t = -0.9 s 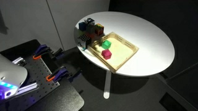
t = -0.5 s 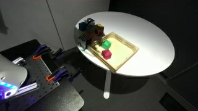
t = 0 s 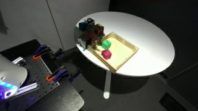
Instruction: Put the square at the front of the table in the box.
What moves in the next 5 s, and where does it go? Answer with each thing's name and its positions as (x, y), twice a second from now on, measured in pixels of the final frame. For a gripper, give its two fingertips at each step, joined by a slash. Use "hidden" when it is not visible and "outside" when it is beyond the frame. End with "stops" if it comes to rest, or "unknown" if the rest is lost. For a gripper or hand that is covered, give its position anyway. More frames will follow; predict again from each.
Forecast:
gripper: outside outside (97, 3)/(84, 1) (97, 5)/(84, 2) (93, 18)/(81, 14) (91, 25)/(81, 22) (91, 31)/(81, 28) (88, 35)/(79, 33) (90, 37)/(80, 36) (89, 39)/(81, 38) (87, 39)/(84, 39)

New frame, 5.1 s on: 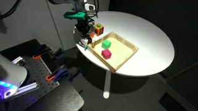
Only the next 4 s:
black-and-white patterned cube: (85, 40) (90, 39) (96, 37) (99, 37) (99, 41) (100, 44) stops
gripper: (87, 38)/(85, 38) (91, 30)/(90, 30) (98, 31)/(96, 30) (101, 34)/(98, 33) (103, 35)/(94, 32) (101, 32)/(90, 29) (96, 26)/(85, 21) (89, 19)/(78, 14) (86, 11)/(76, 7)

